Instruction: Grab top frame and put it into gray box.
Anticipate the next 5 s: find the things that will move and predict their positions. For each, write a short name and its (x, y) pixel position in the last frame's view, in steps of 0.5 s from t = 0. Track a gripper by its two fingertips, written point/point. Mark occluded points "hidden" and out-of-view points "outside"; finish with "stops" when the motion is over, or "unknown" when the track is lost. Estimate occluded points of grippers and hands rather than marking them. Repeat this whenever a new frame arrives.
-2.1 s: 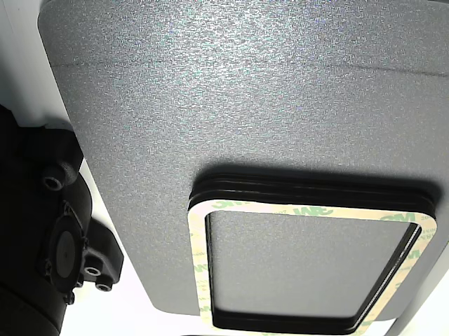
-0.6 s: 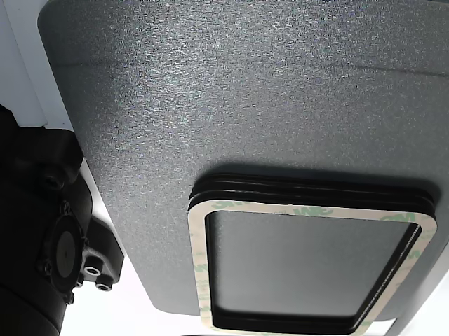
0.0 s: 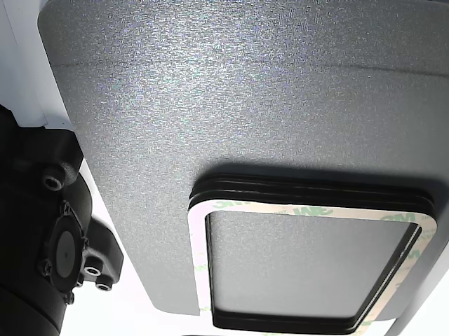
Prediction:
gripper: outside outside (388, 298)/(443, 298) (387, 288)/(437, 288) (384, 271)/(426, 272) (387, 261)/(418, 262) (397, 262)/(418, 262) outside outside outside outside

